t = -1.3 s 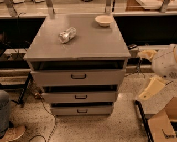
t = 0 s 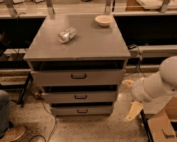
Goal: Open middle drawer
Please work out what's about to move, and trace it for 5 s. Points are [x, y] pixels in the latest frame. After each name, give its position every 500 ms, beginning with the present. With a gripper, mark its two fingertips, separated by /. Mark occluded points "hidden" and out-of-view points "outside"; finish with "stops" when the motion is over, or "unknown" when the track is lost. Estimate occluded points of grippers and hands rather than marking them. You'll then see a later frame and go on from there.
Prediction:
robot gripper: [122, 82]/[125, 120] [115, 91]/[118, 127] [113, 93]/[117, 128] [113, 93]/[116, 127] [112, 93]/[114, 124] [110, 92]/[111, 119] [109, 92]/[111, 119] [106, 90]/[108, 117] [104, 90]/[106, 116] [101, 88]/[104, 113] [101, 87]/[103, 111]

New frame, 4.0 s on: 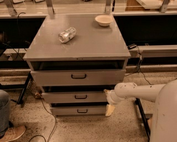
grey drawer with black handle: [80, 95] [80, 95] [80, 95] [80, 95] [80, 96] [80, 99] [80, 102] [80, 104] stops
robot gripper: [104, 90]/[106, 116] [101, 88]/[104, 113] [101, 87]/[103, 111] [102, 88]/[103, 109] [102, 90]/[102, 106] [103, 96]/[103, 109] [104, 102]/[104, 113] [105, 106]/[105, 116] [105, 108]/[105, 117] stops

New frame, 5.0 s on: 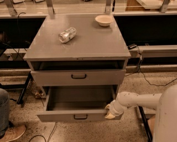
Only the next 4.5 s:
grey drawer with black handle: [80, 105] [80, 105] [80, 105] [80, 105] [80, 106] [80, 109] [80, 111] stops
robot gripper: [105, 108]/[105, 117] [106, 105]/[107, 123] [107, 102]/[108, 129] [105, 104]/[106, 130] [103, 107]/[105, 131] [104, 113]/[105, 130] [104, 119]/[105, 129] [105, 119]/[105, 130] [106, 117]/[107, 133] [109, 114]/[110, 138]

